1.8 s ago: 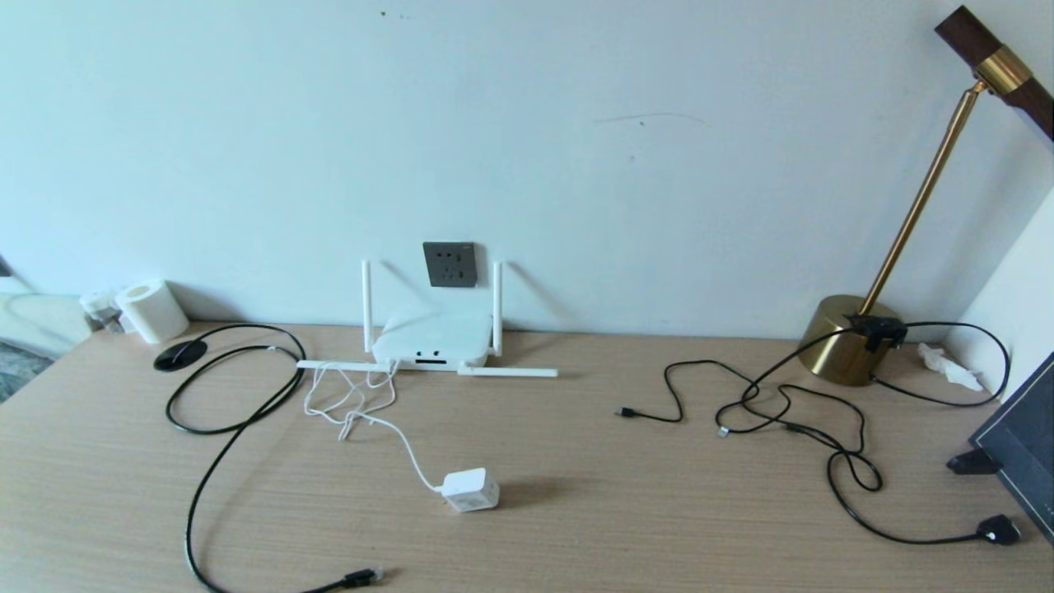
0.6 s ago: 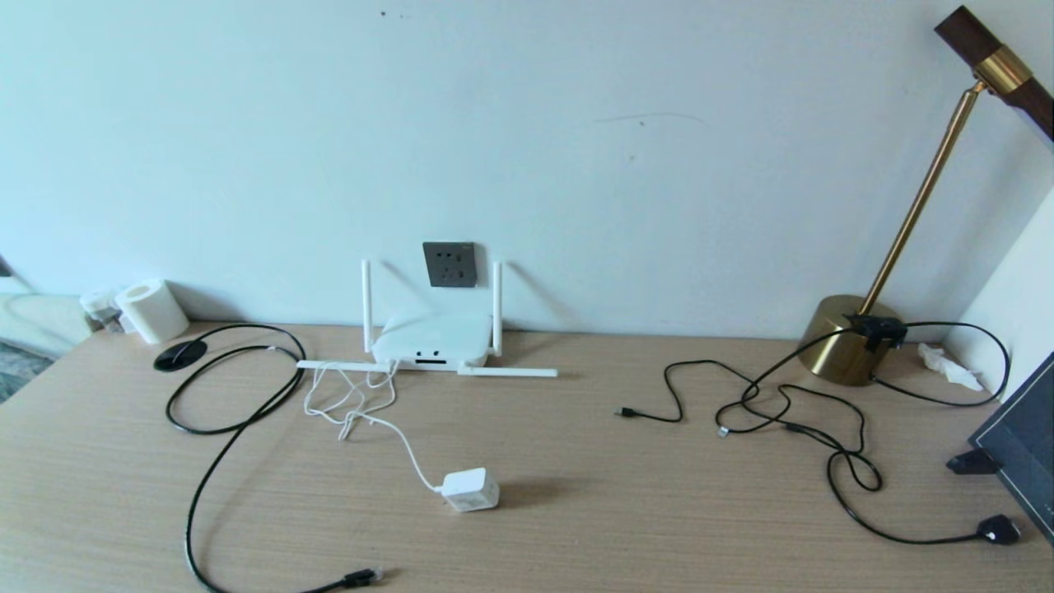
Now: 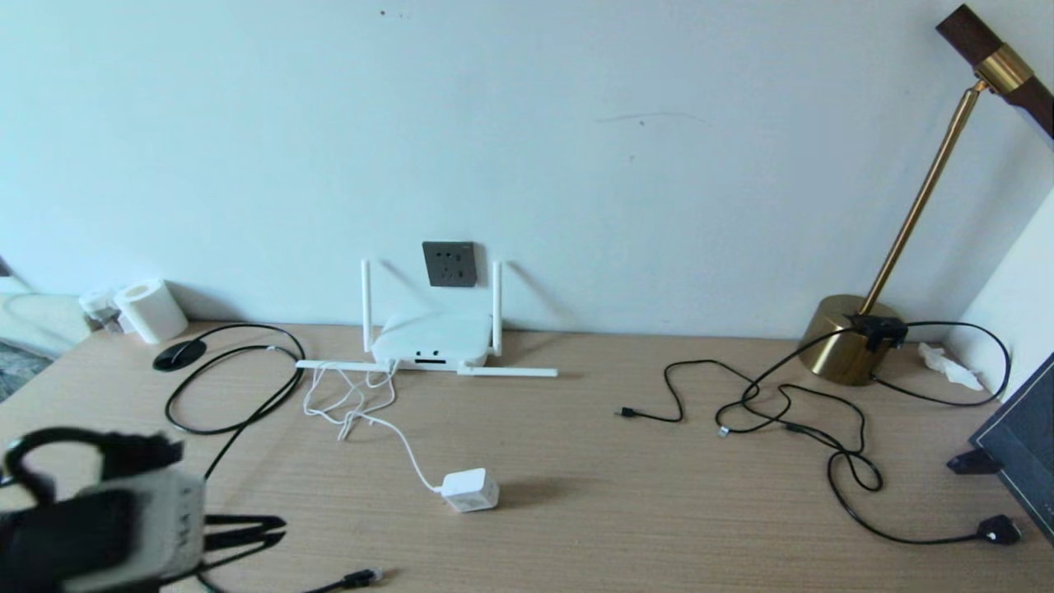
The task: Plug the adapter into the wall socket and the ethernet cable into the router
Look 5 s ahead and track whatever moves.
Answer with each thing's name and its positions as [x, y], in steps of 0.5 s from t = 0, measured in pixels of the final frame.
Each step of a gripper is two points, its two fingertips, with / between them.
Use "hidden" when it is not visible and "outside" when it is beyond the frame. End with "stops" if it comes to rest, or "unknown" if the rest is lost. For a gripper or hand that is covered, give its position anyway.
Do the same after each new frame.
robot's left gripper: [271, 515]/[271, 519] [357, 482]/[356, 485] [425, 444]/[419, 467] [465, 438]/[451, 500] [465, 440]/[452, 516] [472, 440]/[460, 519] [479, 448]/[467, 527] [485, 455]/[471, 536] [495, 451]/[489, 525] [487, 486]/[485, 509] [479, 484]/[477, 508]

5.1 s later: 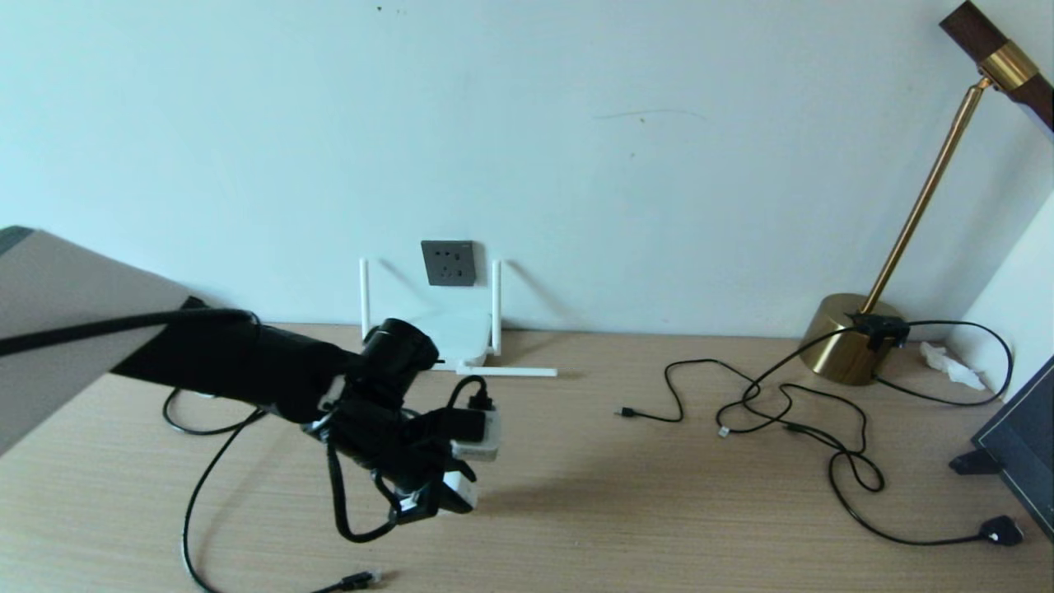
white power adapter: [451, 491] [391, 526] [391, 516] [395, 502] [397, 497] [397, 497] [397, 497] [397, 497] [397, 497] [397, 486] [381, 315]
robot's left gripper: [466, 478]/[464, 502] [403, 514]/[402, 539] [400, 496]/[400, 519] [411, 482]/[411, 503] [412, 482]/[412, 503] [415, 471]/[415, 523] [407, 477]/[404, 547] [404, 474]/[401, 551] [404, 493]/[403, 529] [405, 483]/[405, 506] [391, 290]/[401, 307]

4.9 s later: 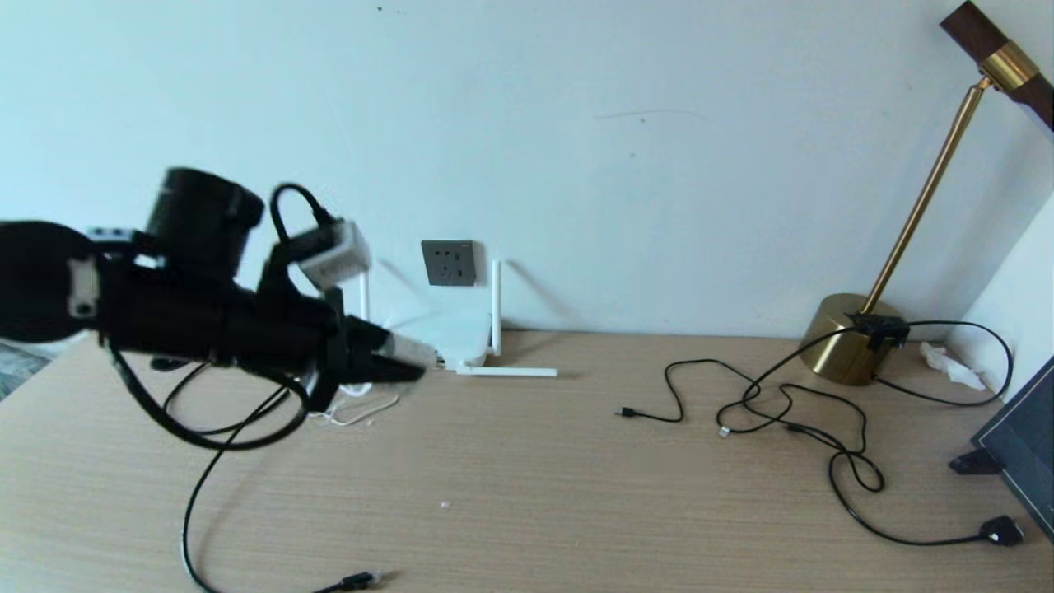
white power adapter: [403, 357] [324, 214] [343, 287] [373, 287] [404, 287] [425, 289] [427, 294] [428, 289] stops
robot's left gripper: [409, 350]/[415, 370] [330, 186]/[346, 177] [330, 268]/[349, 259] [350, 262]/[372, 261] [405, 269]/[425, 269] [426, 282]/[444, 283] [427, 287]/[445, 289] [423, 278]/[441, 279] [428, 277]/[446, 279] stops

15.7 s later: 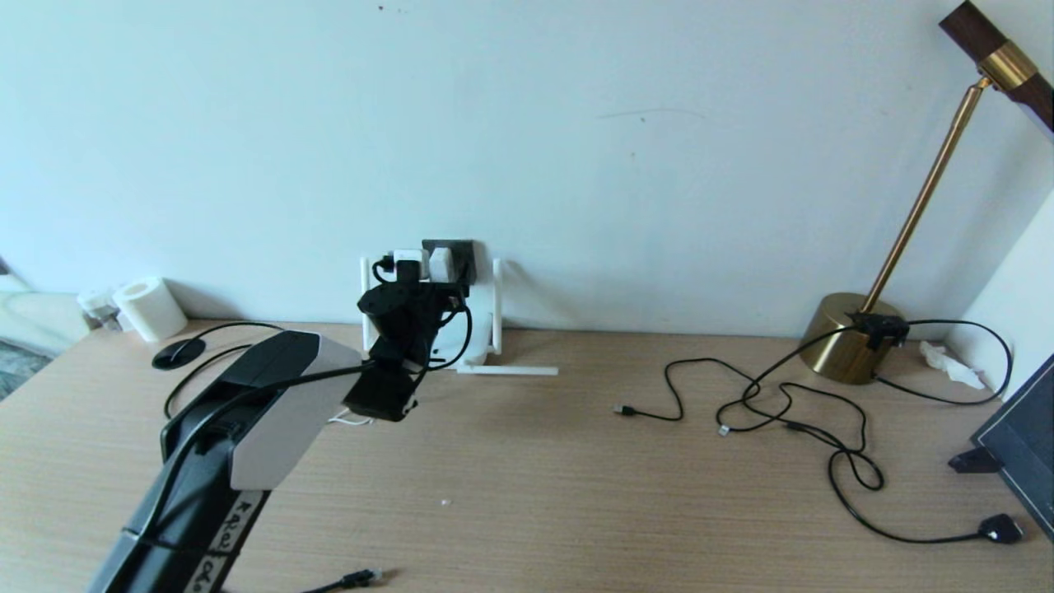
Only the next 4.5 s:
robot's left gripper: [417, 260]/[466, 262] [398, 258]/[456, 260] [370, 242]/[442, 256] [316, 401]/[375, 481] [279, 553]/outside [314, 537]/outside [317, 555]/outside [311, 547]/outside [324, 519]/outside [328, 522]/outside

